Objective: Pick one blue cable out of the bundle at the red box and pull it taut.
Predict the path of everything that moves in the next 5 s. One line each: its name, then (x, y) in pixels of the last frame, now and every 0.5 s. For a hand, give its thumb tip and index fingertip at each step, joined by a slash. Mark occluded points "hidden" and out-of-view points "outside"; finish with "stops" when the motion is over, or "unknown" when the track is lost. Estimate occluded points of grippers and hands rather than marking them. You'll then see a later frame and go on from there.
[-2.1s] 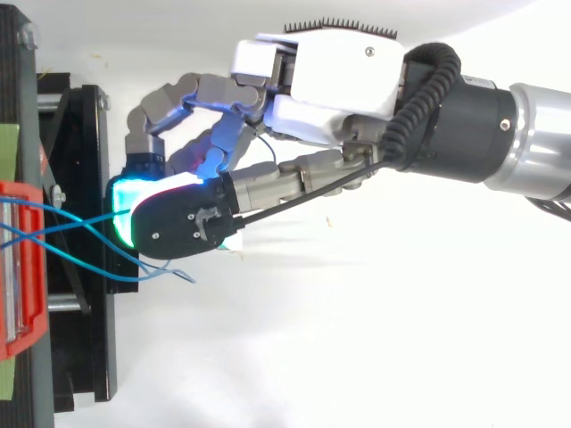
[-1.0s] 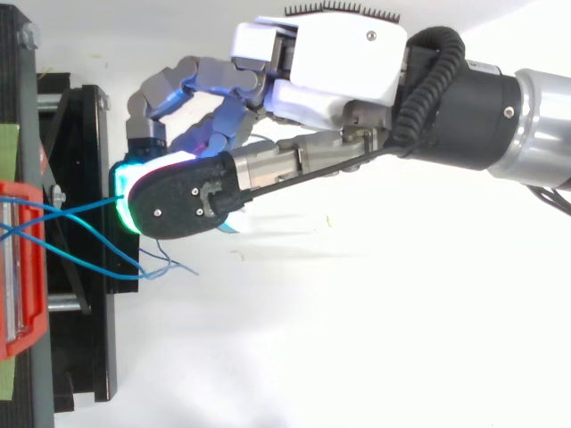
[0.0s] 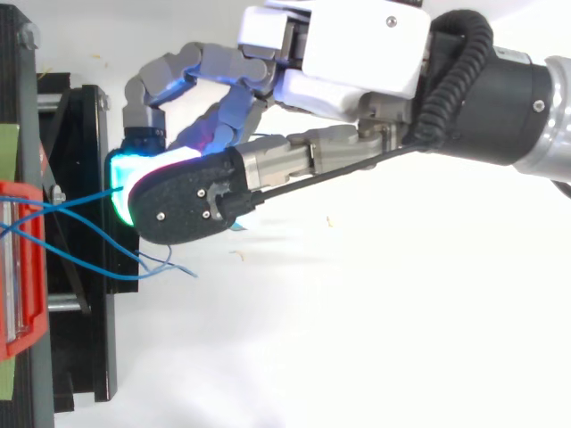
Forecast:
blue cable: (153, 183) (161, 177) (164, 181) (164, 185) (162, 182) (161, 187) (161, 199) (161, 207) (161, 215) (159, 221) (162, 229)
robot hand: (128, 206)/(138, 226) (139, 230)/(150, 220) (130, 226)/(141, 221) (127, 224)/(141, 221) (124, 231)/(143, 218) (126, 251)/(141, 225) (118, 249)/(134, 236) (116, 255)/(128, 241) (115, 261)/(121, 246) (125, 284)/(127, 251) (114, 249)/(134, 253)

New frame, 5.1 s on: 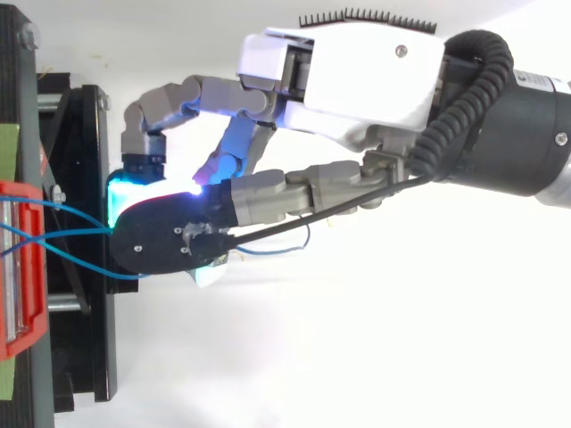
blue cable: (162, 231) (165, 243) (166, 251) (166, 258) (167, 262) (167, 263) (167, 262) (169, 267) (168, 271) (169, 271) (172, 275)
robot hand: (111, 239)/(136, 253) (121, 258)/(139, 263) (130, 282)/(150, 269) (138, 307)/(162, 274) (141, 317)/(163, 278) (160, 316)/(172, 277) (199, 308)/(199, 275) (219, 309)/(220, 282) (217, 311)/(220, 285) (212, 304)/(219, 285) (208, 301)/(217, 286)

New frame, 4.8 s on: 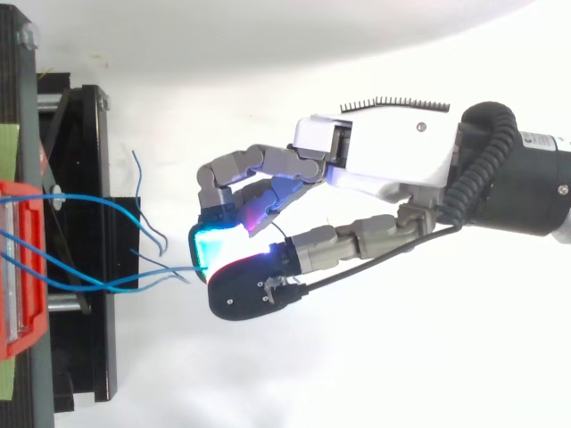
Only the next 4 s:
blue cable: (170, 269) (175, 283) stops
robot hand: (208, 295)/(219, 285) (209, 309)/(215, 288) (207, 309)/(214, 288) (205, 309)/(211, 287) (205, 314)/(211, 291) stops

